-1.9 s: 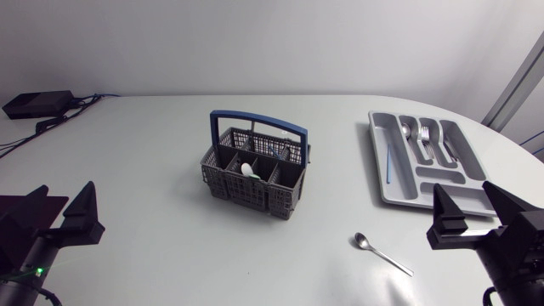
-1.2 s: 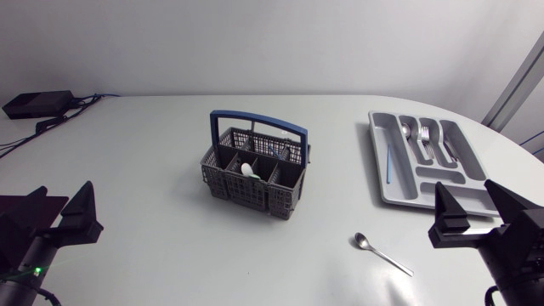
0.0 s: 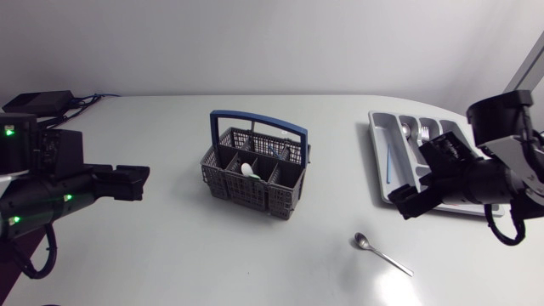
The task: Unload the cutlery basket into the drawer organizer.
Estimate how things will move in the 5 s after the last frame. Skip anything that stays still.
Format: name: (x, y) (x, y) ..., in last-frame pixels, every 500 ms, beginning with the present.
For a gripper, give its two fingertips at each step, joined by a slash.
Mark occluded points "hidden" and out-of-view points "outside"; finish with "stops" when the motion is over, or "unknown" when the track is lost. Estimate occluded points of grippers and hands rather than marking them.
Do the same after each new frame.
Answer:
metal spoon: (381, 252) (381, 252) (381, 252) (381, 252) (391, 269) (391, 269) (391, 269) (399, 253) (407, 238) (419, 225) (434, 215)
robot's left gripper: (112, 168)/(152, 170) (157, 172)/(185, 194) (173, 172)/(196, 200) (175, 175)/(197, 204) (177, 177)/(197, 208) (177, 180)/(198, 211) (179, 184)/(198, 214) (179, 184)/(199, 215) (180, 182)/(199, 214) stops
robot's right gripper: (387, 199)/(421, 183) (385, 244)/(402, 219) (383, 268)/(390, 248) (376, 258)/(379, 251) (402, 268)/(402, 266) (404, 262)/(405, 248) (388, 276)/(389, 255) (388, 269)/(387, 263) (401, 271)/(400, 270) (427, 218)/(426, 218) (459, 196)/(459, 196)

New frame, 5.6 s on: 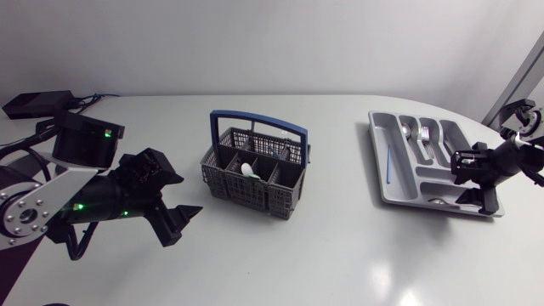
white plastic spoon: (252, 178) (252, 178) (252, 178) (252, 178) (253, 177) (253, 175) (249, 160) (253, 155) (279, 190) (300, 226) (308, 240)
robot's left gripper: (183, 179)/(203, 211) (190, 172)/(210, 203) (216, 156)/(234, 177) (231, 169)/(251, 180) (241, 170)/(253, 174) (249, 171)/(251, 172) (247, 157)/(247, 157) (233, 133)/(233, 133) (271, 200)/(271, 201) (295, 246)/(295, 246) (296, 241)/(296, 242)
robot's right gripper: (456, 207)/(455, 187) (437, 197)/(444, 166) (379, 209)/(392, 178) (363, 214)/(379, 182) (364, 225)/(380, 193) (362, 235)/(377, 199) (362, 235)/(376, 199) (359, 229)/(375, 187) (334, 241)/(345, 189) (303, 257)/(307, 219) (302, 244)/(303, 239)

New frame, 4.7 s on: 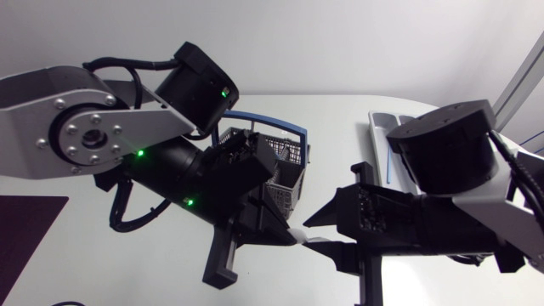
white plastic spoon: (309, 241) (318, 235) (371, 212) (436, 191) (457, 186) (455, 197) stops
robot's left gripper: (295, 246)/(295, 246) (295, 227)/(296, 243) (273, 159)/(281, 195) (259, 166)/(264, 205) (253, 169)/(256, 207) (251, 173)/(252, 211) (256, 164)/(257, 201) (259, 174)/(258, 199) (257, 169)/(257, 186) (258, 163)/(257, 174) (258, 169)/(258, 170)
robot's right gripper: (303, 248)/(305, 228) (306, 247)/(306, 246) (365, 220)/(365, 219) (433, 193)/(433, 193) (456, 191)/(456, 191) (457, 206)/(464, 189) (455, 204)/(472, 174) (440, 201)/(462, 169) (419, 212)/(441, 178) (397, 221)/(416, 184) (390, 227)/(409, 189)

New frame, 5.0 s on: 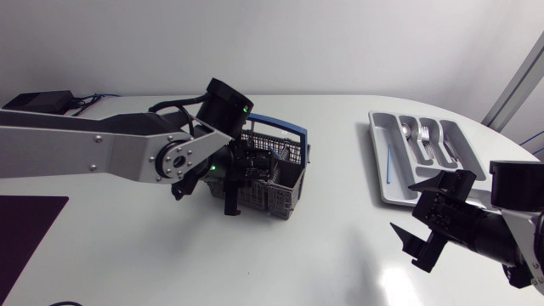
light green plastic spoon: (260, 182) (268, 169) (280, 178) (293, 174) (307, 167) (309, 165) (313, 169) (359, 183) (425, 197) (456, 194) (452, 200)
robot's left gripper: (258, 169)/(258, 170) (251, 137)/(251, 138) (261, 155)/(262, 156) (289, 159)/(290, 160) (292, 153)/(293, 153) (292, 150)/(292, 150) (281, 131)/(300, 135) (223, 97)/(245, 104) (226, 132)/(244, 154) (240, 133)/(259, 157) (248, 138)/(267, 163)
robot's right gripper: (390, 227)/(409, 189) (377, 228)/(397, 189) (342, 221)/(364, 180) (307, 205)/(331, 168) (296, 177)/(310, 158) (299, 163)/(300, 160) (297, 173)/(298, 171) (365, 174)/(366, 173) (411, 208)/(412, 206) (451, 195)/(451, 191) (449, 201)/(450, 191)

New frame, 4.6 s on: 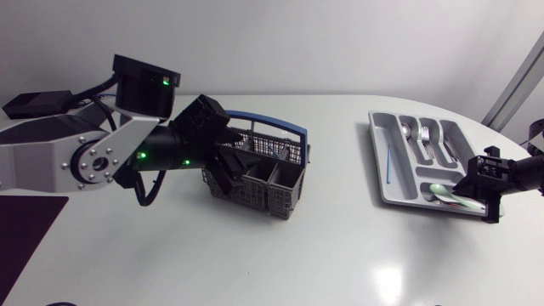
blue straw: (278, 158) (278, 158) (278, 158) (278, 158) (278, 158) (279, 158) (279, 155) (272, 147) (272, 158) (277, 170) (301, 187)
robot's left gripper: (244, 137)/(262, 162) (249, 136)/(268, 161) (256, 143)/(276, 165) (260, 148)/(280, 167) (263, 137)/(284, 154) (274, 141)/(281, 146) (277, 139)/(278, 139) (263, 127)/(263, 127) (234, 122)/(234, 122) (268, 140)/(269, 140) (295, 153)/(295, 153)
robot's right gripper: (452, 197)/(452, 193) (450, 197)/(453, 183) (439, 183)/(452, 159) (413, 203)/(427, 179) (404, 206)/(418, 182) (402, 209)/(415, 185) (400, 212)/(413, 187) (401, 207)/(415, 181) (380, 208)/(393, 176) (328, 205)/(336, 166) (298, 207)/(302, 185)

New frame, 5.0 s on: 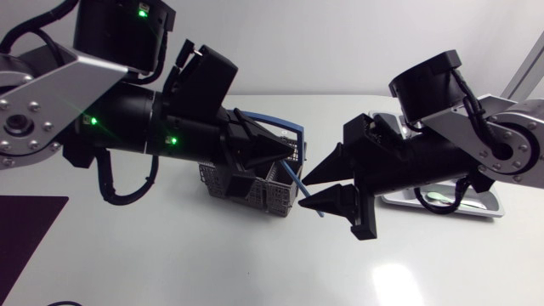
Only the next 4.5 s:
blue straw: (301, 187) (302, 192) (356, 173) (400, 139) (394, 156) (395, 167) stops
grey cutlery basket with blue handle: (253, 167) (253, 167) (253, 167) (253, 167) (253, 167) (253, 167) (253, 167) (252, 169) (257, 176) (255, 183)
robot's left gripper: (295, 153)/(295, 153) (289, 151)/(294, 157) (226, 68)/(248, 81) (200, 121)/(221, 142) (192, 161)/(209, 183) (195, 174)/(211, 194) (194, 172)/(210, 191) (197, 174)/(213, 191) (203, 161)/(219, 178) (217, 142)/(233, 157)
robot's right gripper: (298, 207)/(302, 185) (297, 207)/(297, 205) (352, 191)/(352, 191) (393, 152)/(393, 152) (388, 167)/(388, 167) (374, 159)/(395, 159) (318, 141)/(333, 137) (302, 143)/(304, 143) (303, 165)/(304, 165) (289, 211)/(289, 210)

